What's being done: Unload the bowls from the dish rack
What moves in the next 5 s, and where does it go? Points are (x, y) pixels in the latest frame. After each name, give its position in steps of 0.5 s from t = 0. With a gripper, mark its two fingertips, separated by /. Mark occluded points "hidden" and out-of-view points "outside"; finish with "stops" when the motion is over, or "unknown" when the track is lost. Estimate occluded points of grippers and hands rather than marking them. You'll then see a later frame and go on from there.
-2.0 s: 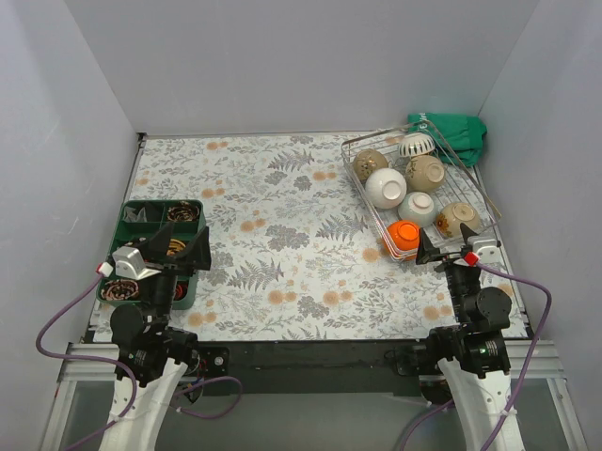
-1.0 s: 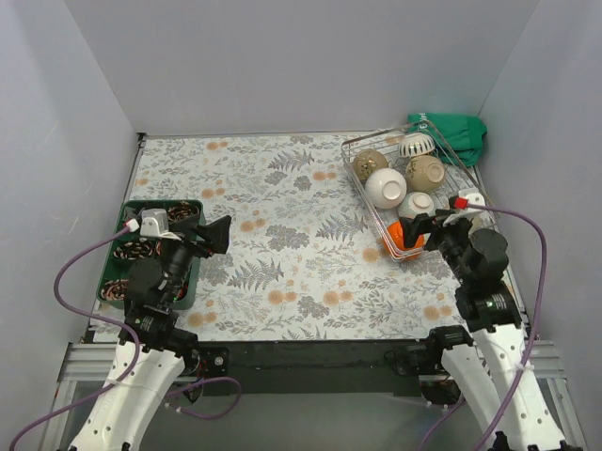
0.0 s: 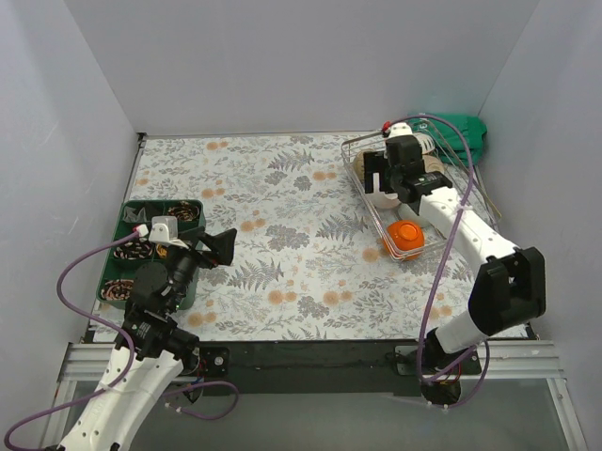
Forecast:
robot's right gripper: (370, 182)/(402, 178) (368, 177)/(400, 177) (379, 188)/(411, 188) (401, 203)/(434, 201) (395, 210)/(425, 203) (384, 192)/(413, 190) (364, 170)/(396, 176) (366, 175)/(394, 180) (371, 174)/(398, 179) (371, 177)/(399, 182) (375, 181)/(401, 184)

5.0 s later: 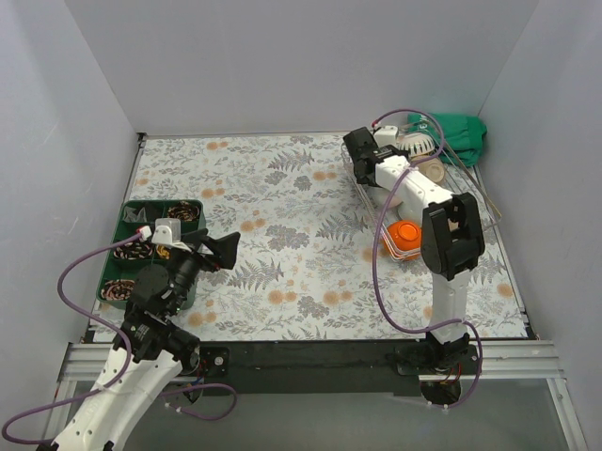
white bowl: (386, 188) (388, 191) (393, 192) (394, 188) hidden (330, 208) (315, 214) (313, 219) (290, 200) (266, 202) (265, 199)
robot's left gripper: (207, 229)/(238, 231) (211, 230)/(242, 233) (220, 232)/(251, 236) (228, 228)/(258, 229) (255, 226)/(279, 222) (278, 222)/(297, 211) (302, 223)/(309, 218) (303, 222)/(305, 221) (268, 202)/(271, 201) (247, 209)/(249, 209) (235, 209)/(263, 201)
robot's right gripper: (375, 181)/(401, 184) (376, 187)/(403, 189) (380, 187)/(408, 189) (376, 180)/(405, 182) (349, 187)/(374, 186) (327, 209)/(340, 209) (322, 212)/(330, 212) (321, 219)/(331, 218) (330, 224)/(348, 218) (342, 227)/(366, 219) (345, 230)/(370, 221)

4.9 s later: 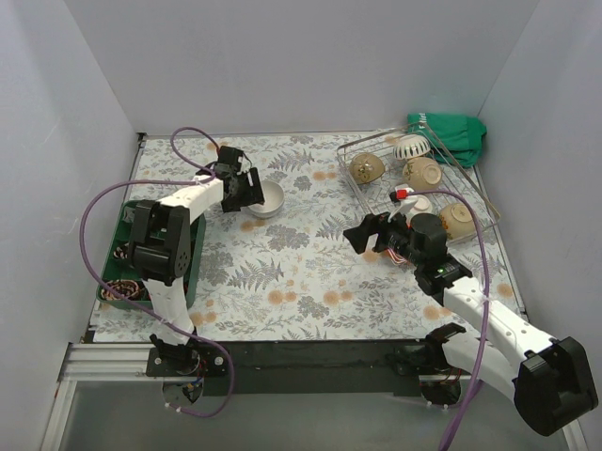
beige bowl with cream interior: (422, 175) (422, 175) (422, 175) (422, 175) (422, 175) (422, 175) (422, 175) (419, 175) (418, 175) (415, 177) (385, 184)
robot's left gripper: (239, 209)/(261, 203) (226, 185)/(258, 181) (229, 185)/(264, 189) (225, 181)/(261, 184) (226, 179)/(262, 181) (228, 181)/(263, 184) (230, 181)/(265, 184) (230, 181)/(265, 184) (230, 182)/(265, 185) (237, 184)/(271, 187) (246, 188)/(279, 191)
robot's right gripper: (344, 230)/(369, 222) (354, 210)/(382, 205) (386, 188)/(418, 191) (398, 166)/(431, 168) (400, 164)/(429, 163) (406, 172)/(435, 171) (407, 172)/(434, 171) (412, 171)/(435, 171) (415, 170)/(440, 171) (407, 173)/(433, 174) (368, 179)/(392, 178)

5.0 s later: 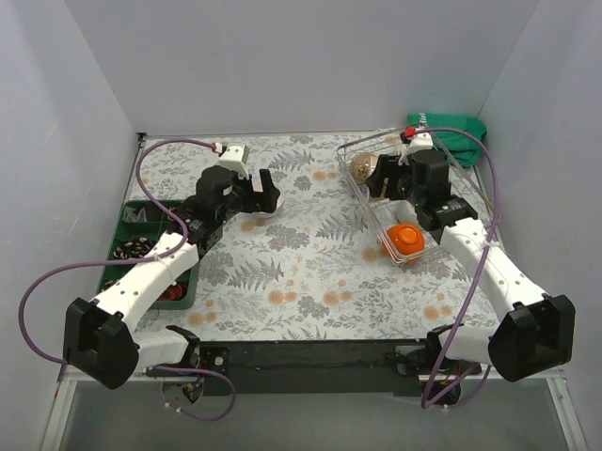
beige bowl with cream interior: (389, 183) (326, 193) (298, 202) (294, 207) (287, 206) (305, 201) (314, 205) stops
robot's left gripper: (246, 188)/(279, 191) (265, 199)/(293, 199) (286, 211)/(298, 208) (288, 211)/(290, 210) (269, 210)/(271, 210) (288, 200)/(291, 200) (296, 205)/(299, 206) (289, 194)/(315, 196) (259, 181)/(292, 186) (239, 202)/(273, 209) (231, 195)/(266, 199)
robot's right gripper: (368, 179)/(392, 178) (325, 193)/(341, 191) (302, 202)/(312, 201) (305, 210)/(315, 208) (333, 207)/(354, 203) (353, 219)/(379, 212) (358, 227)/(385, 220) (361, 226)/(390, 220) (364, 218)/(395, 214) (370, 185)/(399, 194) (366, 158)/(389, 176)

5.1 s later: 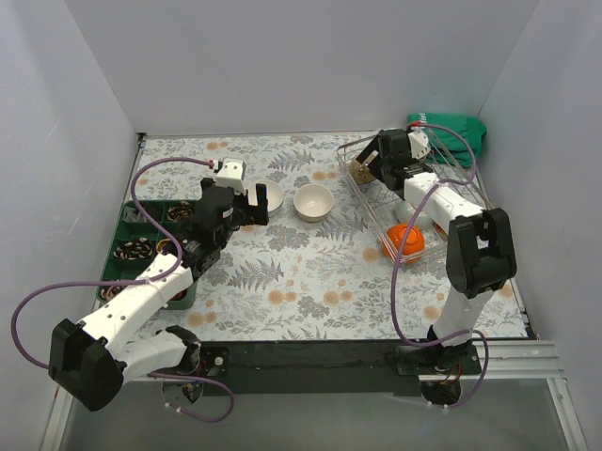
robot's right gripper: (363, 157)/(386, 175) (362, 157)/(381, 176) (363, 158)/(378, 175) (365, 157)/(380, 174) (366, 153)/(382, 169) (367, 155)/(386, 166) (370, 158)/(392, 163) (368, 160)/(391, 159) (376, 150)/(376, 150) (382, 164)/(396, 162) (382, 168)/(397, 169)

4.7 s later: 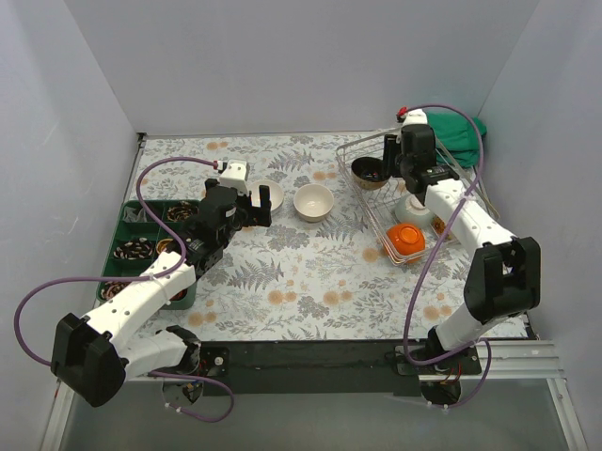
speckled brown bowl with black interior: (370, 173) (370, 173) (370, 174) (357, 175) (317, 194) (315, 197) stops
robot's right gripper: (385, 162)/(402, 162) (381, 171)/(391, 173) (388, 173)/(389, 173) (374, 169)/(376, 169) (331, 183)/(333, 183) (328, 186)/(329, 186) (322, 190)/(327, 188) (321, 185)/(330, 182) (328, 183)/(328, 183) (329, 186)/(330, 186) (337, 167)/(353, 163)

